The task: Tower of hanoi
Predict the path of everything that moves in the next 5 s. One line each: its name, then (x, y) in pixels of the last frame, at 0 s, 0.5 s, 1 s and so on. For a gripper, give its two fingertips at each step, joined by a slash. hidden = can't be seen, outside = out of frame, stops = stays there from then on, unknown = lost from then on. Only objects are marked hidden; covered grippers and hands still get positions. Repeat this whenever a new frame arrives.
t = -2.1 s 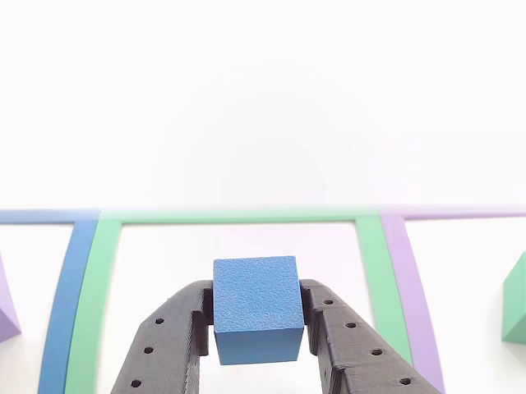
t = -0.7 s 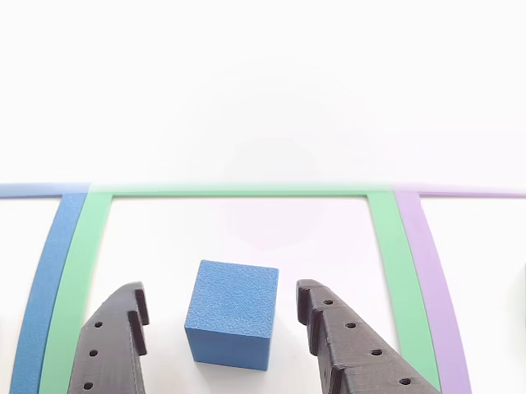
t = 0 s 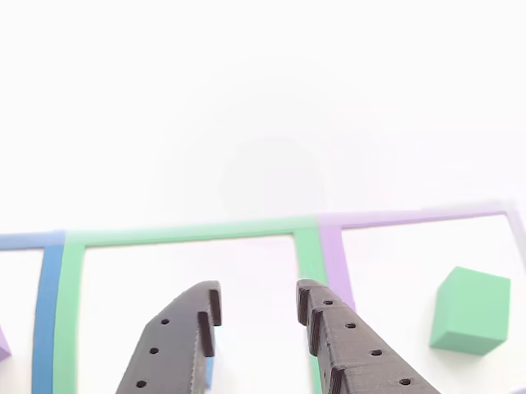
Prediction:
small blue cube: (179, 357) (96, 254) (58, 256) (35, 257) hidden hidden hidden hidden hidden (95, 269) (175, 211)
green cube: (470, 312) (291, 184) (231, 164) (180, 197) (167, 267) (189, 280) (206, 297) (226, 308) (241, 307) stops
black robot gripper: (215, 284)/(302, 283) (255, 286)/(302, 283) (156, 289)/(302, 283) (86, 291)/(302, 283) (71, 293)/(302, 283) (80, 292)/(302, 283) (103, 289)/(302, 283) (140, 286)/(303, 283) (175, 284)/(305, 283) stops

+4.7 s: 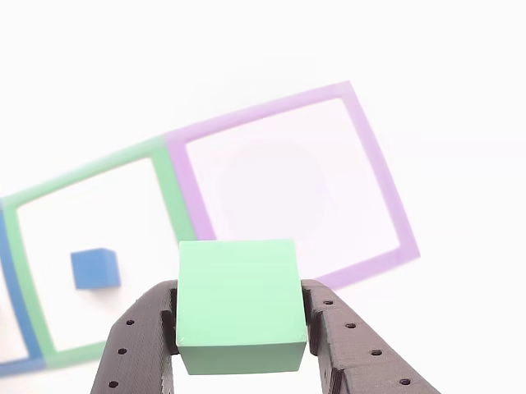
small blue cube: (95, 269) (228, 172) (324, 199) (440, 351) hidden hidden hidden hidden hidden hidden hidden
green cube: (241, 307) (241, 306) (241, 307) (241, 307) (241, 307) (241, 307) (241, 307) (239, 311) (233, 324) hidden hidden
black robot gripper: (175, 284)/(305, 283) (175, 284)/(305, 283) (175, 284)/(305, 283) (175, 284)/(305, 283) (175, 284)/(305, 283) (175, 284)/(305, 283) (175, 284)/(305, 283) (159, 285)/(304, 283) (98, 289)/(302, 283) (115, 291)/(302, 283) (202, 288)/(302, 283)

